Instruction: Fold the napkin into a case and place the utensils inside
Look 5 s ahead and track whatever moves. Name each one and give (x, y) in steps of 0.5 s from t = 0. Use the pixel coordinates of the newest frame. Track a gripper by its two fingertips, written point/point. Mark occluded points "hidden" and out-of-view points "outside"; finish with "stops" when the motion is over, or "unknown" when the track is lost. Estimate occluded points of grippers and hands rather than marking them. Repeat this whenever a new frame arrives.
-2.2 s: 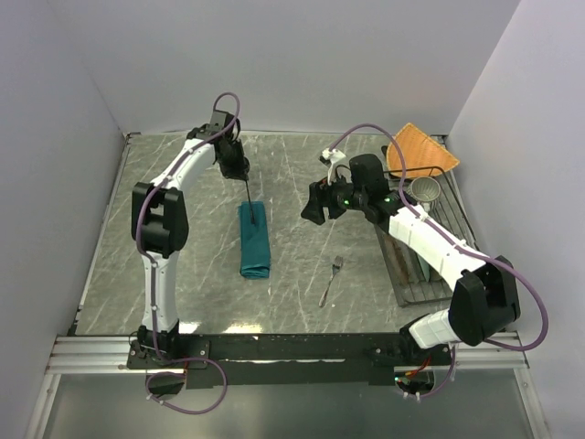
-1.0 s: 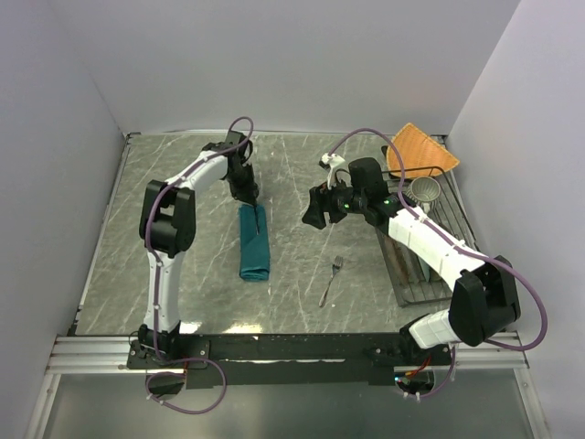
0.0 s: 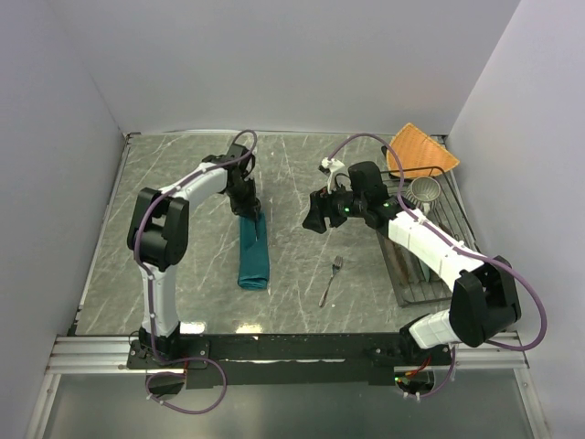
dark spoon: (255, 223) (257, 231) (258, 235) stops
silver fork: (331, 281) (331, 281) (331, 281) (331, 281) (331, 281) (331, 281) (329, 280) (325, 268) (295, 195) stops
robot's left gripper: (257, 220)/(257, 220) (258, 228)/(258, 228) (260, 231)/(260, 231) (258, 232)/(262, 231) (244, 195)/(257, 192) (227, 180)/(243, 177) (219, 180)/(235, 176) (221, 179)/(236, 175) (266, 166)/(273, 166) (284, 175)/(285, 178) (292, 186)/(293, 189)
robot's right gripper: (303, 224)/(318, 214) (303, 228)/(318, 218) (304, 229)/(319, 219) (305, 232)/(321, 221) (316, 249)/(331, 237) (326, 259)/(345, 252) (323, 268)/(342, 265) (323, 255)/(328, 256) (294, 165)/(295, 165) (292, 173)/(291, 171) (291, 176)/(290, 174)

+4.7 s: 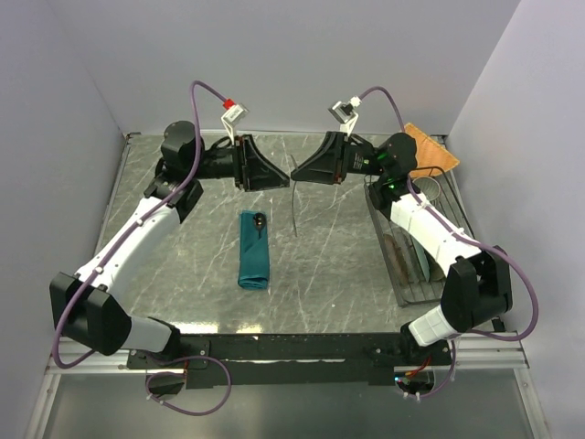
silver fork: (293, 196) (292, 197) (276, 197) (258, 198) (245, 216) (247, 219) (248, 222) (249, 229) (249, 235) (248, 238) (248, 242)
robot's left gripper: (288, 179)/(289, 182) (294, 190)/(295, 192) (291, 189)/(291, 189) (258, 188)/(258, 188) (246, 208)/(246, 208) (247, 213)/(247, 213) (250, 219)/(250, 219) (252, 226)/(252, 226) (251, 230)/(251, 230) (249, 237)/(249, 237) (249, 240)/(249, 240)
robot's right gripper: (291, 175)/(290, 174) (289, 177)/(288, 175) (286, 178)/(287, 173) (298, 185)/(317, 177) (302, 193)/(322, 184) stops

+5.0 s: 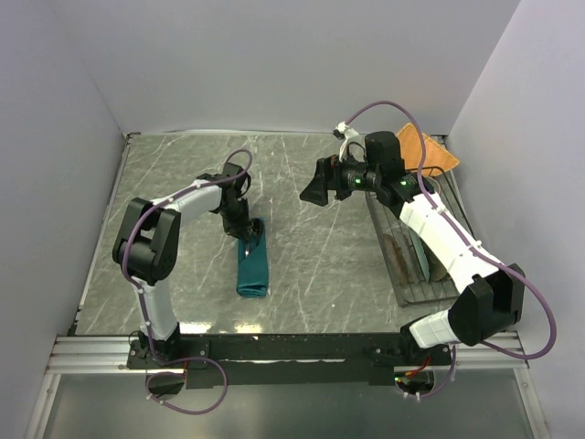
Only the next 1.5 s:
robot's left gripper: (249, 240)/(249, 240) (246, 243)/(251, 242) (237, 206)/(255, 203) (167, 130)/(198, 126)
robot's right gripper: (301, 195)/(320, 186) (301, 195)/(320, 186) (303, 190)/(323, 180) (360, 172)/(387, 169)

